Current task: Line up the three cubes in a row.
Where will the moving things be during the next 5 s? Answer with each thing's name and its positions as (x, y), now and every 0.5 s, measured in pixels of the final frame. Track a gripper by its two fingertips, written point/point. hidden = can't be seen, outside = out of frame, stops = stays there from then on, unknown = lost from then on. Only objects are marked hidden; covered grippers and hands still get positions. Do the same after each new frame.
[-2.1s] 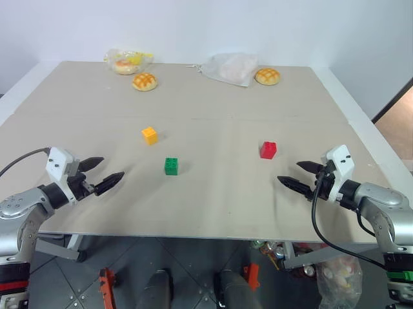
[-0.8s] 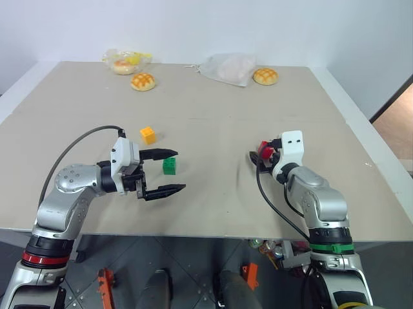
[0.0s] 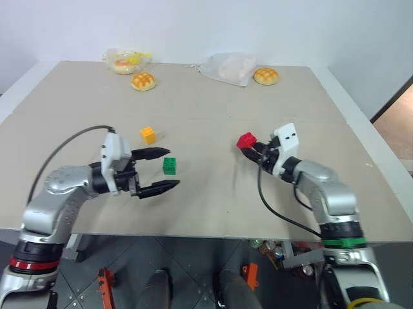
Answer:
red cube: (247, 142) (236, 167) (229, 180) (228, 182) (229, 182) (230, 182) stops
green cube: (169, 166) (167, 166) (165, 166) (165, 166) (165, 166) (166, 166) (168, 166) (189, 178) (189, 183) (193, 179) (194, 180)
left gripper: (171, 151)/(181, 182) (146, 160)/(155, 189) (134, 171)/(143, 199) (133, 171)/(144, 198) (138, 162)/(149, 185) (156, 157)/(164, 176) (163, 161)/(169, 173) (186, 172)/(190, 184) (185, 178)/(189, 190) (190, 173)/(194, 186) (179, 170)/(181, 194)
right gripper: (251, 143)/(241, 148) (241, 164)/(234, 175) (233, 173)/(231, 189) (233, 160)/(233, 185) (246, 129)/(245, 160) (224, 150)/(221, 183) (224, 154)/(219, 184) (239, 150)/(231, 177) (262, 148)/(251, 171) (260, 146)/(249, 169) (258, 144)/(248, 167)

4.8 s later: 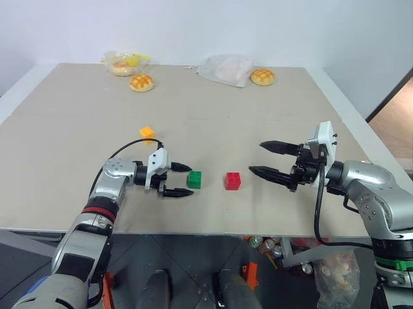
yellow cube: (147, 135) (147, 135) (147, 135) (147, 135) (147, 135) (148, 135) (149, 133) (162, 129) (157, 155) (155, 176) (156, 176)
left gripper: (192, 169)/(194, 192) (160, 167)/(164, 190) (130, 149)/(145, 163) (126, 137)/(145, 148) (132, 134)/(151, 143) (135, 131)/(152, 139) (140, 130)/(154, 135) (156, 126)/(166, 131) (153, 150)/(159, 159) (152, 169)/(157, 180) (153, 169)/(158, 180)
right gripper: (259, 144)/(248, 167) (254, 141)/(243, 164) (232, 132)/(218, 155) (224, 129)/(210, 151) (229, 127)/(213, 149) (233, 126)/(216, 148) (235, 127)/(218, 147) (238, 126)/(220, 147) (247, 141)/(234, 164) (254, 157)/(245, 182) (254, 157)/(246, 182)

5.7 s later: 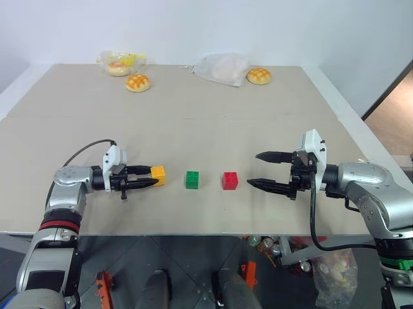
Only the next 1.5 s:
left gripper: (154, 169)/(159, 180) (136, 168)/(144, 180) (113, 167)/(125, 180) (99, 167)/(113, 180)
right gripper: (255, 156)/(247, 180) (260, 157)/(251, 180) (267, 158)/(256, 180) (270, 159)/(259, 180)

